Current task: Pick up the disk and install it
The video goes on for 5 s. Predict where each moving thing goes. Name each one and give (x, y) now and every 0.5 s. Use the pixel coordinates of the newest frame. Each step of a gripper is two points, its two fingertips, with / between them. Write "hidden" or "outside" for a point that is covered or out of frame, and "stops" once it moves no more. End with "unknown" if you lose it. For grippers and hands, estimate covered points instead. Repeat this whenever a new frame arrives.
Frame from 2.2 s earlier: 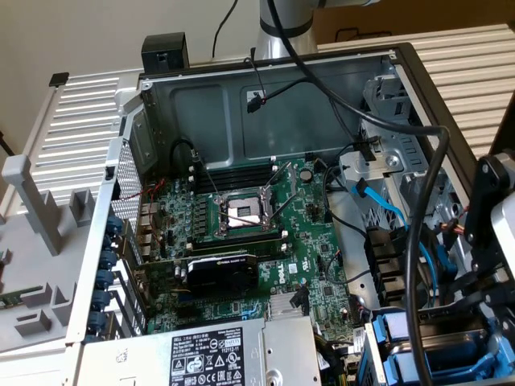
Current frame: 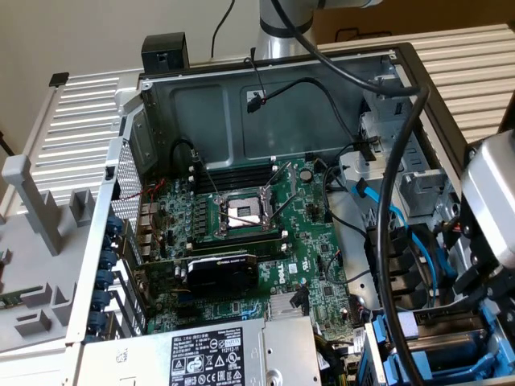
black Robotiq gripper: (449, 291)/(455, 304) (451, 291)/(458, 304) (454, 291)/(460, 304) (457, 293)/(464, 305) (460, 295)/(468, 307) (463, 298)/(472, 310) (464, 299)/(474, 311) (463, 298)/(473, 309) (462, 296)/(472, 306) (462, 292)/(472, 302) (462, 290)/(472, 300)

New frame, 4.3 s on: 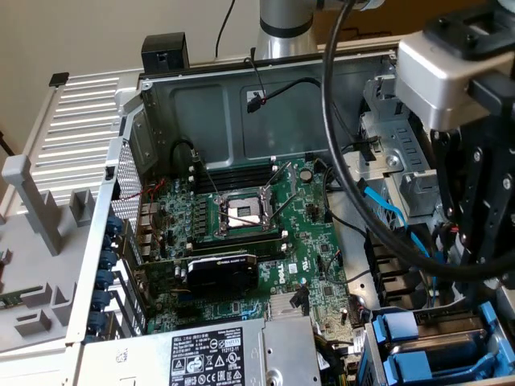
black Robotiq gripper: (462, 294)/(472, 303) (462, 291)/(472, 301) (462, 290)/(472, 299) (461, 289)/(472, 298) (459, 289)/(470, 297) (455, 293)/(466, 301) (450, 295)/(460, 304) (445, 296)/(455, 305) (443, 295)/(454, 303) (440, 292)/(450, 300) (433, 285)/(443, 293)

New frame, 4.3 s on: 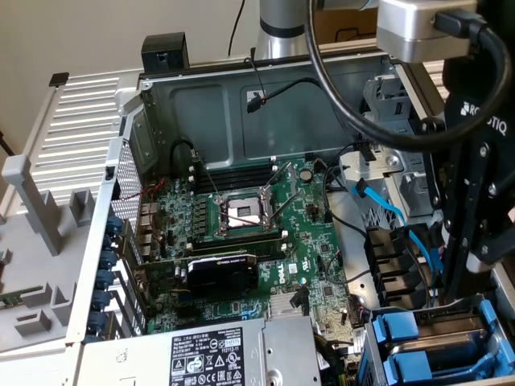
black Robotiq gripper: (443, 294)/(453, 302) (436, 288)/(446, 296) (432, 283)/(442, 291) (431, 281)/(441, 289) (432, 281)/(441, 289) (433, 281)/(442, 289) (433, 281)/(442, 289) (433, 281)/(441, 288) (433, 280)/(441, 287) (435, 278)/(442, 286) (437, 277)/(444, 284)

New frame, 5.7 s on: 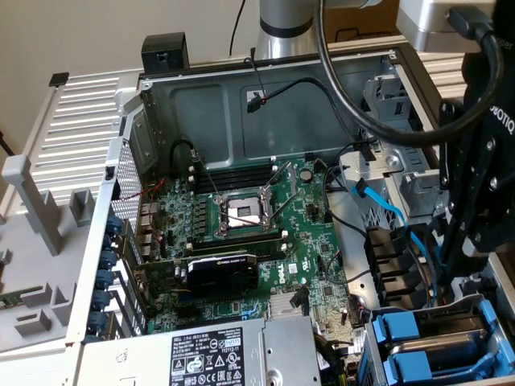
black Robotiq gripper: (440, 277)/(447, 284) (445, 279)/(453, 286) (450, 279)/(458, 287) (452, 278)/(460, 285) (452, 277)/(460, 284) (454, 275)/(462, 282) (457, 272)/(465, 279) (463, 270)/(471, 278) (467, 270)/(475, 277) stops

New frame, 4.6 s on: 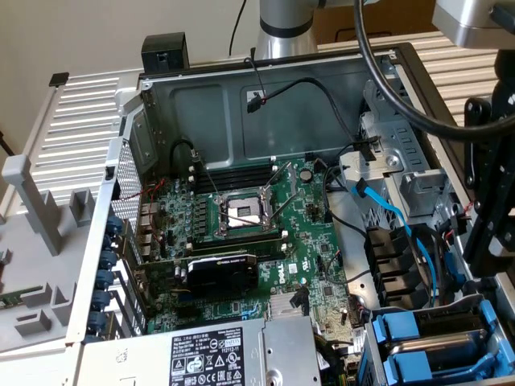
black Robotiq gripper: (468, 271)/(476, 278) (467, 273)/(475, 280) (466, 275)/(474, 282) (465, 277)/(473, 285) (463, 281)/(471, 289) (460, 286)/(468, 294) (456, 289)/(464, 297) (450, 291)/(458, 299) stops

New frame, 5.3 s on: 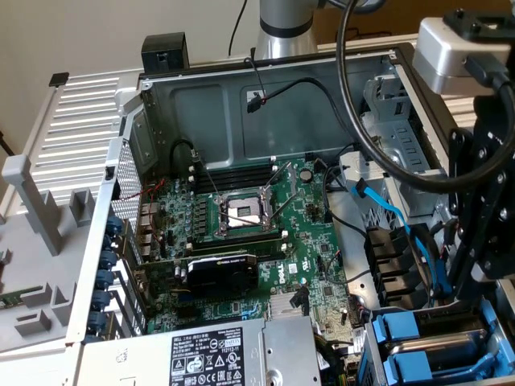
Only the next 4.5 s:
black Robotiq gripper: (451, 294)/(459, 302) (449, 295)/(457, 303) (447, 296)/(455, 304) (445, 296)/(453, 304) (444, 298)/(452, 306) (444, 301)/(452, 309) (440, 304)/(448, 312) (438, 305)/(446, 314) stops

